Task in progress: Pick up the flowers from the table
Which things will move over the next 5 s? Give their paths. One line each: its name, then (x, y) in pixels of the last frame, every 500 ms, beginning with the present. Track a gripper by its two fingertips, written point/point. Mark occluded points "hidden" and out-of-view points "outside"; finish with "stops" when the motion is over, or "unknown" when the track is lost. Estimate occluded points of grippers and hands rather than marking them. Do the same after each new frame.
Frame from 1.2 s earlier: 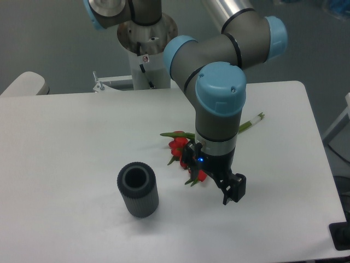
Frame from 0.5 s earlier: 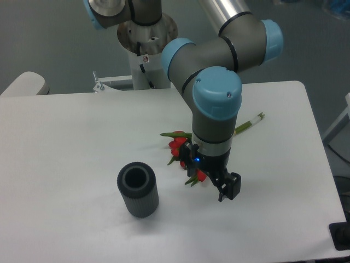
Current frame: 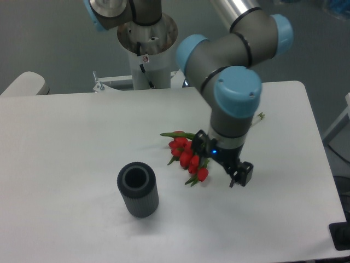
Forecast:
bouquet of red tulips: (200, 149) (200, 149) (200, 149) (200, 149) (200, 149) (200, 149) (200, 149) (200, 149) (202, 151) (206, 154) (209, 162)
gripper: (230, 185)/(202, 164) (248, 166)/(222, 145) (252, 144)/(230, 123) (241, 147)/(220, 128) (231, 145)/(211, 127) (225, 143)/(206, 124) (226, 146)/(209, 127) (223, 146)/(206, 128) (218, 145)/(212, 138) (220, 145)/(216, 141) (229, 152)/(225, 148)

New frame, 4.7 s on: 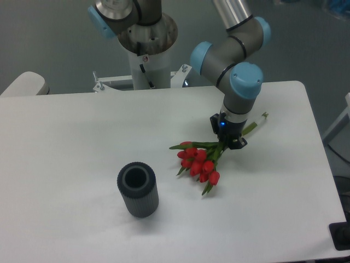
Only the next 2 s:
bouquet of red tulips: (208, 156) (209, 167) (201, 171) (207, 167) (214, 169)
gripper: (223, 147)/(219, 143) (230, 155)/(225, 150) (221, 169)/(214, 164) stops

